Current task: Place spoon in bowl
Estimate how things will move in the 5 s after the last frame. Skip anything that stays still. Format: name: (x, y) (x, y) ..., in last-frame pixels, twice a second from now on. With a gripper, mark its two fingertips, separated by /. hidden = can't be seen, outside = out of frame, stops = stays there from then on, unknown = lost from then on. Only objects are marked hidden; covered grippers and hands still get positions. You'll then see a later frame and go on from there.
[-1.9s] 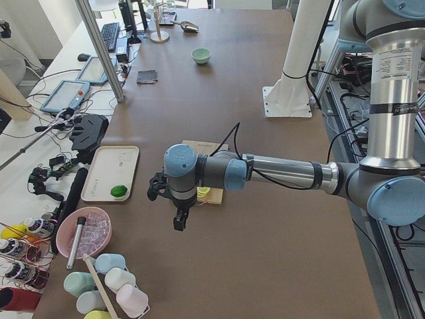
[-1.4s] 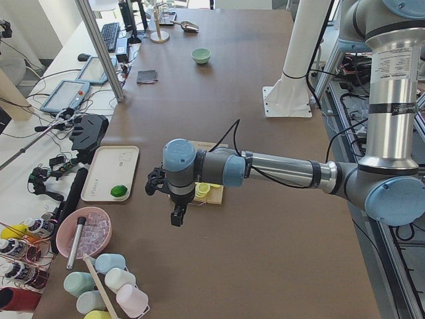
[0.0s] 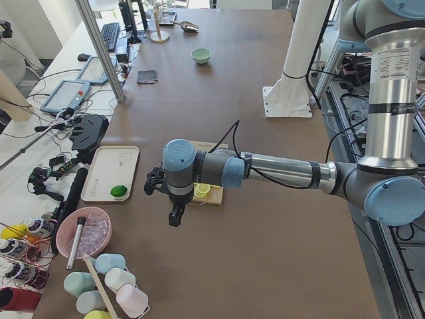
green bowl: (201, 56) (201, 56) (201, 56) (201, 56) (201, 56) (201, 56) (201, 56) (201, 56) (203, 60) (206, 71) (210, 82)
robot's left gripper: (178, 223)/(187, 201) (176, 220)/(184, 198) (175, 210)/(180, 188) (183, 181)/(186, 161) (189, 165)/(191, 148) (193, 160)/(194, 144) (195, 160)/(197, 143) (200, 159)/(200, 143) (208, 159)/(207, 146) (207, 166)/(208, 156) (201, 167)/(203, 158)
robot's right gripper: (215, 9)/(214, 3) (214, 9)/(212, 3) (210, 16)/(208, 10) (206, 34)/(206, 28) (202, 45)/(202, 39) (203, 50)/(203, 44) (204, 52)/(204, 47) (204, 51)/(204, 51) (201, 53)/(201, 52) (202, 66)/(202, 66) (211, 79)/(211, 79)

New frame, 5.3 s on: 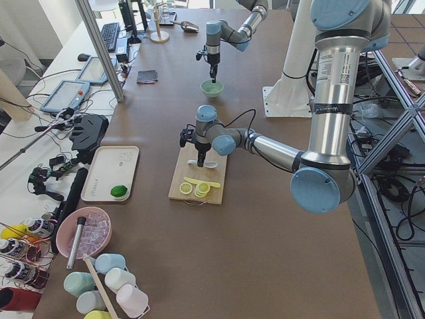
white spoon: (204, 163) (204, 163) (204, 163) (203, 155) (200, 125) (201, 110) (204, 102) (208, 94) hidden hidden (209, 92)
robot's left gripper: (200, 167)/(202, 158) (199, 169)/(201, 161) (199, 166)/(200, 163) (199, 162)/(199, 159) (194, 131)/(194, 128) (199, 97)/(199, 95) (199, 85)/(199, 83) (200, 89)/(199, 83) (192, 112)/(193, 98) (172, 157)/(180, 141) (166, 199)/(177, 178)
robot's right gripper: (214, 83)/(214, 83) (216, 84)/(216, 84) (216, 84)/(216, 84) (215, 84)/(216, 83) (206, 74)/(208, 69) (198, 55)/(199, 50) (197, 47)/(198, 43) (197, 46)/(198, 41) (194, 38)/(194, 33) (193, 21)/(192, 15) (199, 12)/(198, 6)

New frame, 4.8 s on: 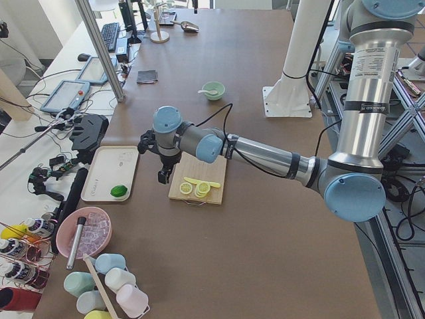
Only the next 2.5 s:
robot's left gripper: (167, 181)/(177, 163) (170, 208)/(181, 187) (178, 219)/(189, 197) (180, 222)/(190, 200) stops
robot's right gripper: (196, 14)/(194, 8) (202, 11)/(200, 6) (204, 11)/(202, 6) (206, 11)/(203, 6) stops

